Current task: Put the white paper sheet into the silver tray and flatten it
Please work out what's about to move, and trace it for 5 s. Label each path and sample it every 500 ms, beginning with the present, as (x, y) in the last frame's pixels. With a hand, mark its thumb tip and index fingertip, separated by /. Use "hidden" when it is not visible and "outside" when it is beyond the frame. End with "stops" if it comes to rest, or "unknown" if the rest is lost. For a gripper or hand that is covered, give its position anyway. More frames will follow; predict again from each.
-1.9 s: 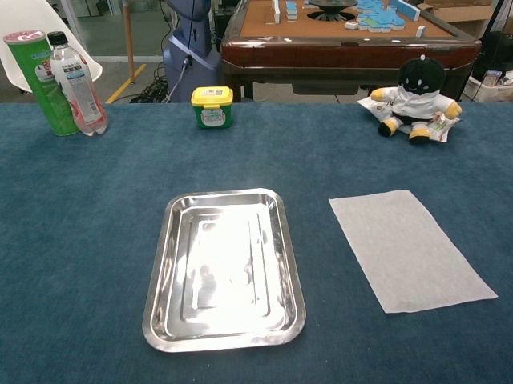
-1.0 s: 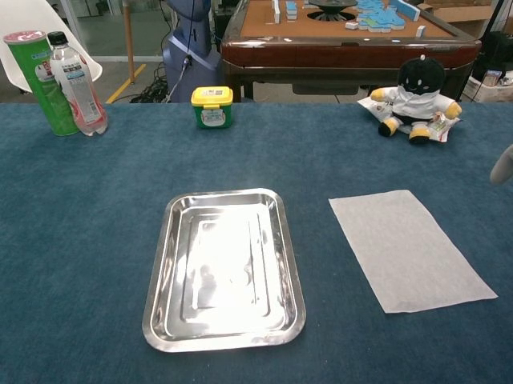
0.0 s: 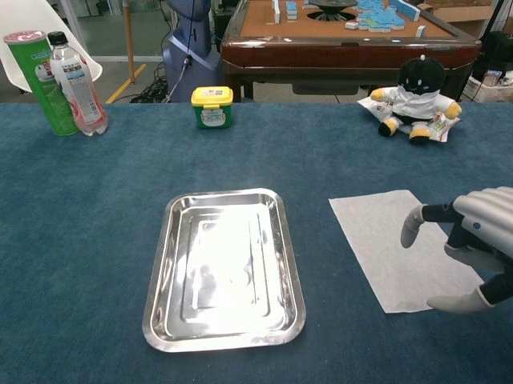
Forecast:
white paper sheet: (405, 250) (405, 250) (405, 250) (405, 250) (405, 245) (405, 232) (404, 225) (403, 217) (395, 208) (370, 197) (331, 184)
five-fingered robot hand: (427, 302)/(406, 246) (412, 313)/(392, 258) (408, 317)/(389, 266) (403, 315)/(386, 263) (401, 308)/(385, 258) (398, 285)/(386, 256) (399, 267)/(389, 257) (402, 238)/(395, 235) (387, 206)/(383, 206) (352, 176)/(348, 176) (310, 158)/(306, 159)

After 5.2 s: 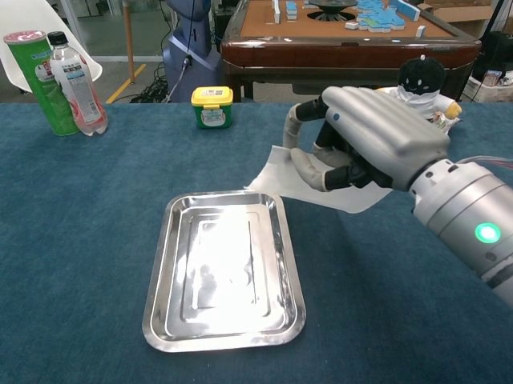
white paper sheet: (316, 179) (266, 186) (248, 197) (258, 247) (261, 258) (261, 258) (261, 258) (261, 258) (258, 259) (253, 261) (245, 263)
five-fingered robot hand: (293, 150)/(289, 152) (239, 152)/(236, 154) (213, 166)/(211, 168) (191, 170)/(189, 175) (201, 201)/(199, 188) (241, 222)/(218, 207) (273, 232)/(244, 242) (294, 255)/(266, 271) (301, 273)/(274, 289) (289, 285)/(263, 301) (273, 289)/(248, 305)

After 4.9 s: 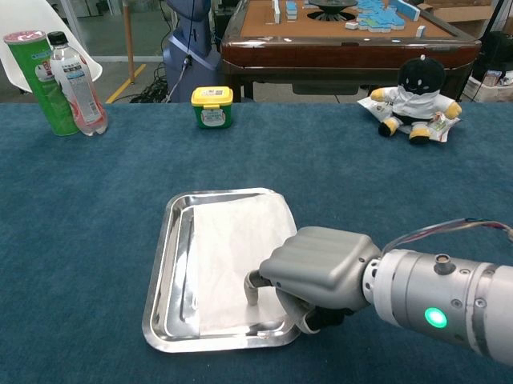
white paper sheet: (247, 263) (237, 264) (237, 263) (237, 263) (237, 263) (236, 264) (235, 265) (234, 265) (232, 266) stops
five-fingered robot hand: (277, 288)/(252, 305) (254, 291)/(230, 308) (248, 279)/(223, 294) (275, 242)/(250, 256) (276, 245)/(253, 258) (268, 246)/(245, 260) (260, 246)/(237, 259) (252, 248)/(230, 261) (243, 250)/(222, 263) (238, 250)/(216, 263) (247, 230)/(220, 243)

